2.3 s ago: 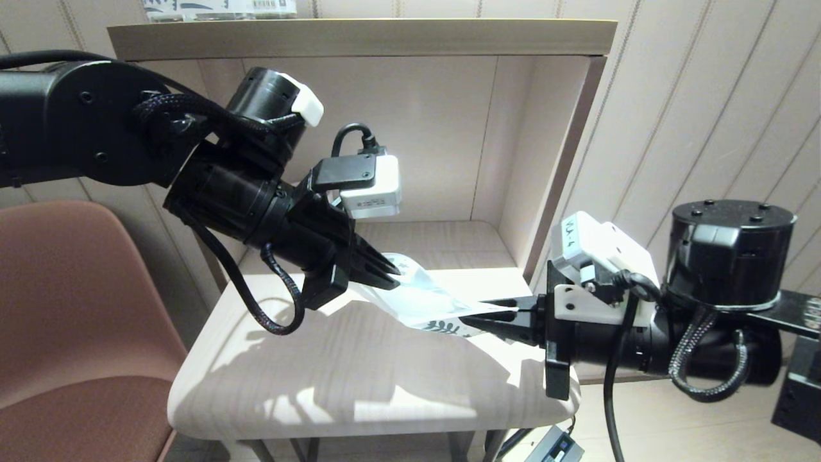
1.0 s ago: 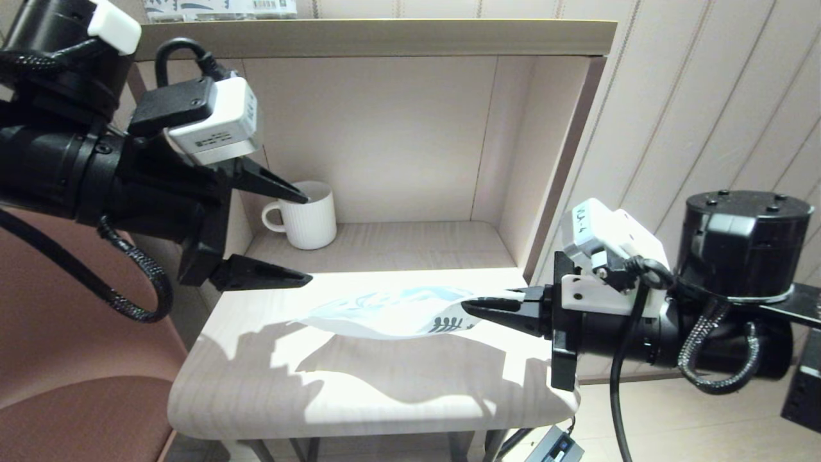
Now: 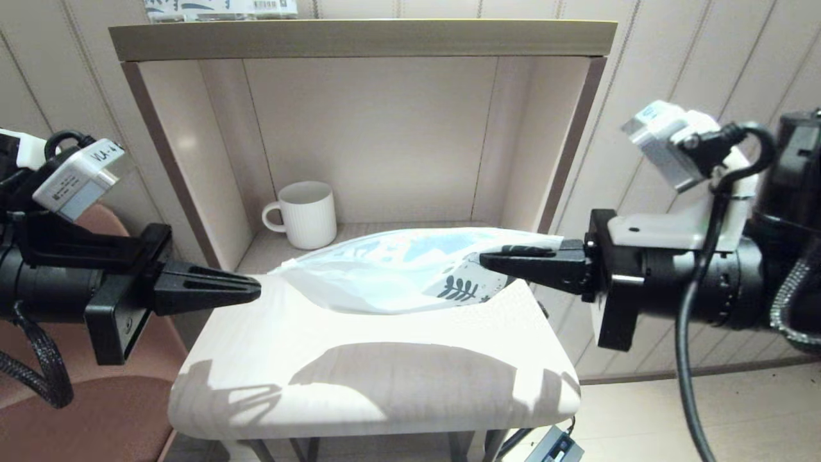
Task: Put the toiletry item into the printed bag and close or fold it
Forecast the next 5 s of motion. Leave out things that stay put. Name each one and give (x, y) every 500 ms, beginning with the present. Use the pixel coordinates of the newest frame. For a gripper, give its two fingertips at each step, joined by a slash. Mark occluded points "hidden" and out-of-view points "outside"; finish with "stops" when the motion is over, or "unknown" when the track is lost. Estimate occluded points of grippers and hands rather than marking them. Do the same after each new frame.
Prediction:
white zip bag with leaf print: (410, 271) (401, 231) (398, 235) (377, 247) (356, 250) (347, 251) (344, 256) (341, 259) (343, 257) (348, 255) (361, 273)
blue and white toiletry pack: (404, 258) (391, 214) (390, 217) (371, 229) (352, 232) (344, 233) (340, 239) (337, 243) hidden hidden hidden
robot's left gripper: (258, 286)/(258, 288) (268, 227)/(267, 229) (272, 206)/(270, 241) (275, 207)/(267, 256) (290, 220)/(272, 288) (302, 225)/(284, 301) (300, 225)/(283, 294) (300, 220)/(284, 287) (299, 233)/(288, 281) (294, 259)/(293, 261) (295, 272)/(294, 274)
robot's right gripper: (480, 265)/(481, 262) (469, 228)/(470, 226) (463, 232)/(464, 231) (446, 242)/(447, 240) (426, 241)/(428, 239) (417, 247)/(419, 246) (417, 248)/(418, 246) (413, 250)/(415, 248) (413, 249)/(414, 247) (409, 251)/(411, 249) (424, 269)/(426, 268)

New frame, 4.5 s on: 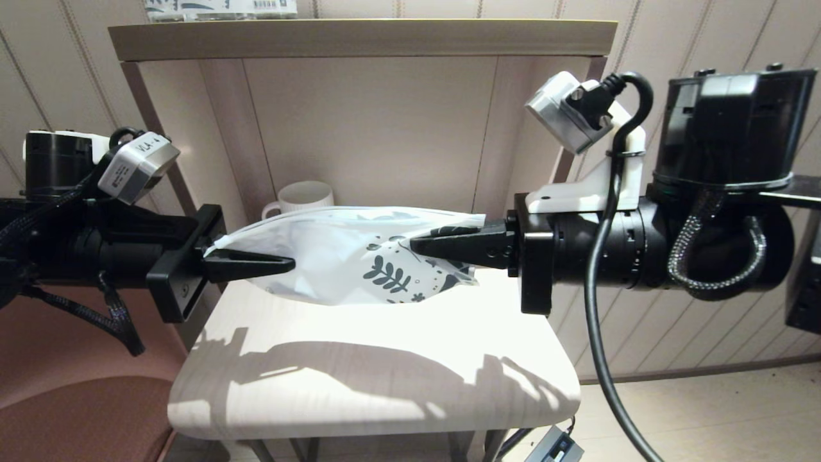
white zip bag with leaf print: (348, 254) (360, 272) (369, 281) (376, 283) (378, 289) (390, 303) (404, 315) (419, 325) (434, 334) (444, 337) (449, 336)
robot's left gripper: (294, 258)/(294, 259) (294, 271)/(294, 273) (308, 281)/(308, 283) (315, 287)/(314, 289) (316, 289)/(316, 290) (322, 294)/(322, 295) (353, 311)/(353, 313) (361, 275)/(361, 276) (370, 308)/(370, 309) (379, 312)/(379, 313) (379, 312)/(378, 314)
robot's right gripper: (410, 251)/(411, 249) (423, 266)/(424, 264) (434, 292)/(439, 283) (434, 279)/(436, 278) (439, 292)/(441, 289) (435, 291)/(457, 256) (412, 277)/(445, 226) (380, 278)/(420, 216) (345, 295)/(383, 224) (335, 314)/(369, 238) (312, 309)/(352, 234)

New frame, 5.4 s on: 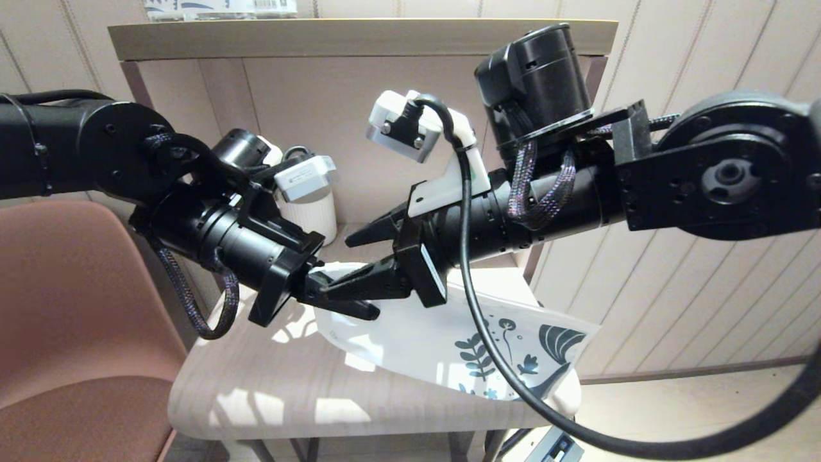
white zip bag with leaf print: (448, 335) (451, 331) (452, 331) (453, 331) (454, 328) (452, 329) (450, 327) (448, 325) (445, 320) (442, 315) (439, 310)
robot's right gripper: (318, 299)/(346, 246) (334, 274)/(335, 271) (332, 273)/(333, 271) (323, 274)/(328, 264) (321, 268)/(322, 265) (331, 276)/(333, 272) (356, 276)/(357, 273) (389, 264)/(390, 261) (450, 263)/(451, 260) (525, 255)/(526, 253) (565, 257)/(566, 255)

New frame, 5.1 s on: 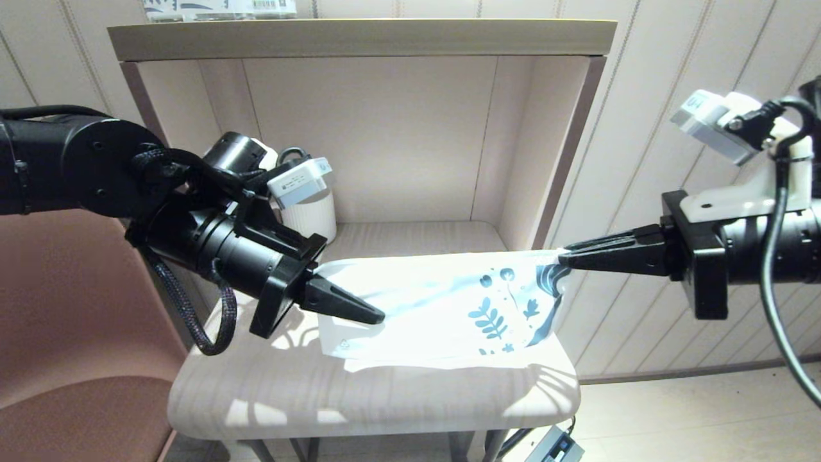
white zip bag with leaf print: (439, 309) (442, 303) (438, 308) (432, 309) (425, 304) (404, 284) (400, 283) (400, 291) stops
robot's left gripper: (377, 315)/(377, 316) (383, 309)/(383, 310) (381, 310)/(381, 311) (380, 310)/(379, 311) (376, 309)/(376, 311) (360, 286)/(360, 287) (358, 272)/(358, 280) (351, 250)/(354, 273) (331, 233)/(332, 258) (209, 260)/(209, 261) (22, 418)/(23, 420)
robot's right gripper: (567, 258)/(567, 256) (562, 263)/(562, 261) (546, 255)/(546, 252) (537, 263)/(537, 261) (538, 256)/(539, 254) (549, 254)/(549, 252) (548, 257)/(549, 255) (548, 264)/(548, 263) (553, 265)/(554, 263) (629, 267)/(629, 265) (753, 403)/(754, 402)

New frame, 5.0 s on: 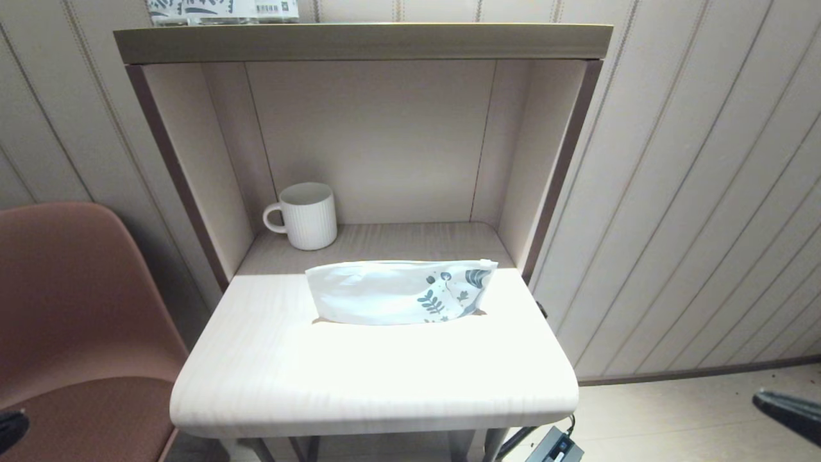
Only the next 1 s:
robot's left gripper: (22, 418)/(23, 420) outside outside
robot's right gripper: (753, 403)/(754, 402) outside outside

